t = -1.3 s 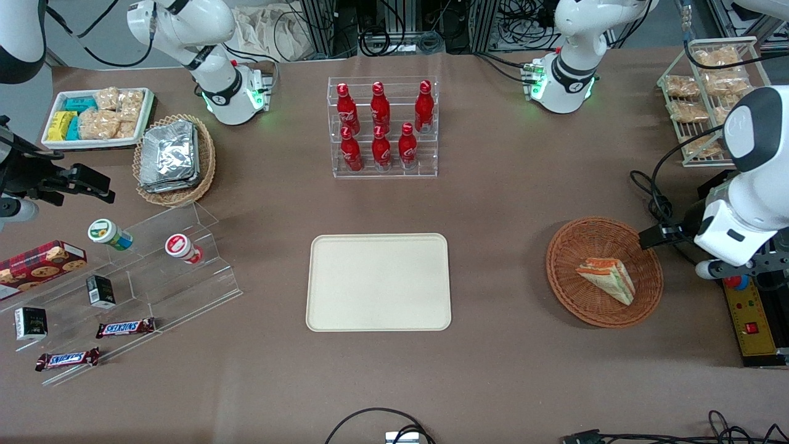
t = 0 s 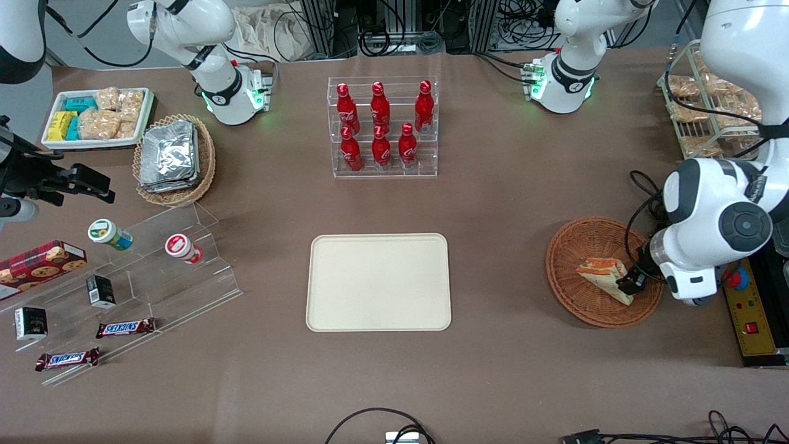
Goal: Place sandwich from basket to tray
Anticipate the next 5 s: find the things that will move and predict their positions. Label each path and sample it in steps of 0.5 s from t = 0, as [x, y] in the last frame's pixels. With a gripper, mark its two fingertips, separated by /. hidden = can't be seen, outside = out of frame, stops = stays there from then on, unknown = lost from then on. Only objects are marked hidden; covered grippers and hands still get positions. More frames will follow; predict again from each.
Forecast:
wrapped triangular sandwich: [608, 279] [608, 279] [608, 279] [608, 279] [608, 279] [517, 280] [448, 282] [425, 286] stops
gripper: [621, 283]/[639, 253] [611, 281]/[629, 252] [600, 280]/[617, 252] [605, 280]/[613, 267] [621, 276]/[627, 269] [524, 272]/[530, 269] [437, 268]/[443, 267] [420, 271]/[431, 271] [414, 279]/[448, 277] [472, 268]/[512, 262] [548, 225]/[592, 225]

